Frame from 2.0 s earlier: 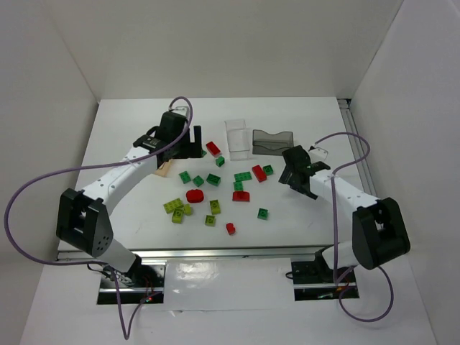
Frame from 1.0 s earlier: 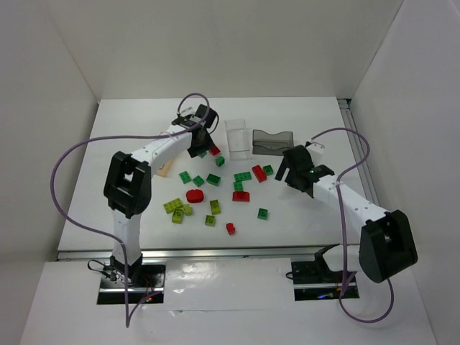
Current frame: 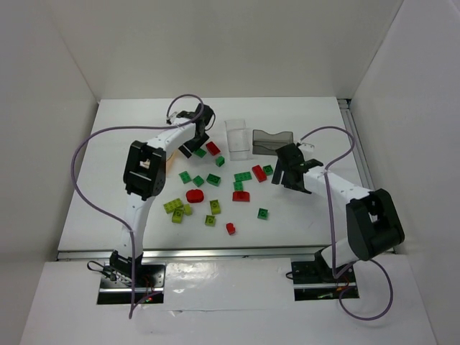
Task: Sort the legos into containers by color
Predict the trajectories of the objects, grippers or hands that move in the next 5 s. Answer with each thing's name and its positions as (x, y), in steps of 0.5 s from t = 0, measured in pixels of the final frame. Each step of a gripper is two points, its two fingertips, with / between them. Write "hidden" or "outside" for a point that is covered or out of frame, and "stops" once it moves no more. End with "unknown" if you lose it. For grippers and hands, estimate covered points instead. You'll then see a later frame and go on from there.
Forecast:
dark green brick: (200, 152) (198, 150) (192, 146) (167, 144) (162, 157) hidden hidden hidden (165, 155) (165, 155) hidden
small dark green brick: (220, 161) (220, 161) (220, 161) (220, 161) (220, 161) (220, 161) (220, 161) (220, 162) (193, 140) (166, 147) hidden
left gripper: (187, 156)/(207, 138) (189, 152)/(205, 140) (185, 146)/(197, 138) (161, 143)/(174, 133) (157, 149)/(182, 132) (180, 152)/(204, 144) (203, 156)/(226, 157) (213, 160)/(224, 161) (185, 139)/(197, 138) (151, 145)/(178, 137) (165, 172)/(194, 162)

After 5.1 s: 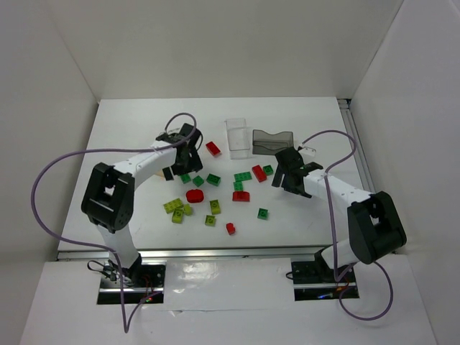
dark green brick: (185, 177) (185, 176) (181, 161) (160, 155) hidden hidden hidden (157, 164) (157, 164) hidden hidden
small dark green brick: (198, 181) (198, 181) (198, 181) (198, 181) (198, 181) (198, 181) (187, 170) (172, 156) (161, 160) hidden hidden
left gripper: (169, 179)/(199, 169) (175, 177)/(195, 170) (172, 164)/(190, 155) (149, 159)/(178, 144) (185, 172)/(216, 166) (185, 183)/(208, 174) (176, 174)/(194, 165) (162, 159)/(179, 150) (168, 165)/(196, 153) (194, 169)/(224, 170) (199, 174)/(223, 179)

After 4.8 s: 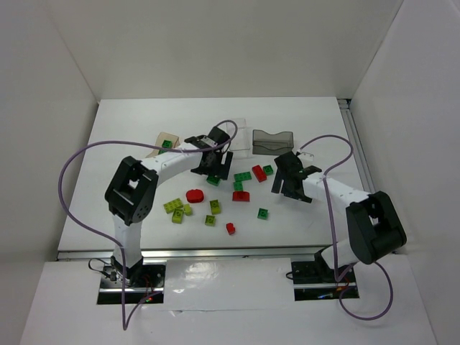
dark green brick: (213, 180) (214, 180) (193, 156) (166, 156) (159, 156) (159, 156) (159, 156) (159, 156) (159, 156) hidden (159, 156)
long flat dark green brick: (243, 176) (243, 176) (243, 176) (243, 176) hidden hidden (225, 168) (188, 151) (165, 147) hidden (166, 152)
left gripper: (195, 172)/(224, 178) (203, 176)/(222, 181) (184, 155)/(201, 155) (160, 146)/(187, 140) (194, 161)/(221, 164) (226, 173)/(247, 181) (214, 165)/(231, 170) (180, 149)/(196, 149) (153, 145)/(174, 139) (183, 155)/(212, 157) (218, 180)/(246, 182)
right gripper: (275, 192)/(309, 201) (275, 192)/(310, 202) (275, 192)/(310, 202) (275, 192)/(310, 202) (280, 189)/(311, 204) stops

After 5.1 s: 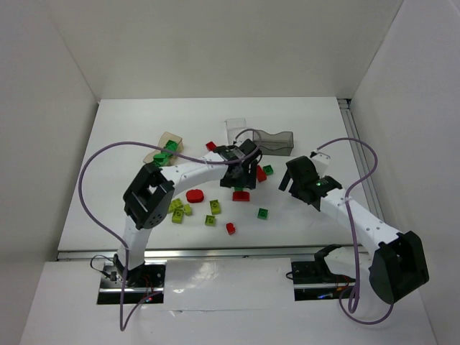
small dark green brick: (238, 186) (234, 184) (213, 172) (166, 145) (162, 152) (162, 152) (162, 152) (162, 152) (162, 152) hidden hidden
rounded red brick: (195, 196) (195, 196) (195, 196) (195, 196) (195, 196) (195, 196) (195, 196) (196, 193) (202, 185) (236, 145) (239, 142)
left gripper: (224, 186)/(252, 188) (224, 182)/(244, 182) (205, 169)/(223, 165) (156, 142)/(182, 130) (164, 151)/(193, 142) (175, 172)/(206, 168) (181, 187)/(213, 187) (181, 189)/(209, 185) (188, 184)/(211, 181) (219, 146)/(242, 141) (212, 137)/(240, 131)

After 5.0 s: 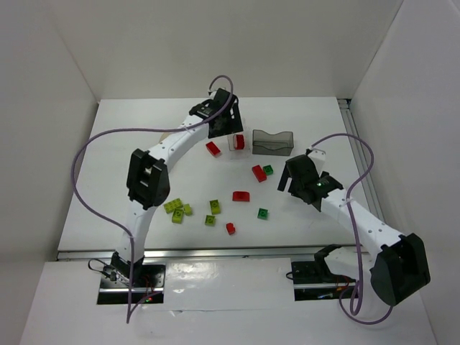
red rectangular brick: (213, 148) (213, 148) (213, 148) (213, 148) hidden hidden (239, 148) (240, 147) (240, 147) hidden hidden
left gripper: (212, 137)/(240, 131) (165, 155)/(189, 143) (131, 167)/(153, 151) (121, 169)/(144, 152) (123, 170)/(147, 154) (126, 172)/(151, 156) (128, 174)/(155, 157) (130, 176)/(159, 160) (134, 177)/(165, 161) (138, 176)/(170, 162) (139, 176)/(171, 162)
right gripper: (280, 190)/(310, 203) (231, 160)/(257, 162) (201, 146)/(223, 139) (202, 156)/(220, 150) (207, 152)/(219, 148) (226, 140)/(243, 136) (232, 158)/(257, 152) (236, 201)/(260, 191) (236, 202)/(253, 193) (236, 190)/(251, 186) (232, 168)/(257, 164)

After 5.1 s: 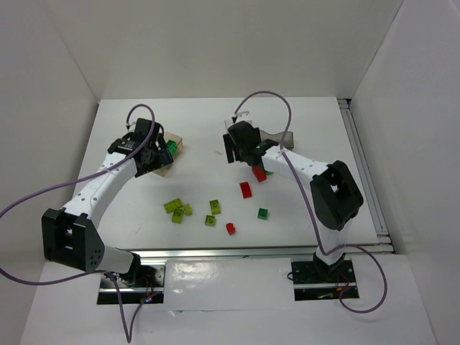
red arched brick: (246, 190) (246, 189) (246, 187) hidden hidden (231, 129) stops
right gripper: (231, 162)/(259, 157) (242, 196)/(259, 191) (237, 177)/(249, 174) (227, 143)/(241, 141) (227, 128)/(240, 127) (230, 135)/(259, 133) (246, 160)/(276, 158) (248, 182)/(275, 180) (248, 177)/(271, 176) (250, 166)/(266, 166) (248, 155)/(262, 155)

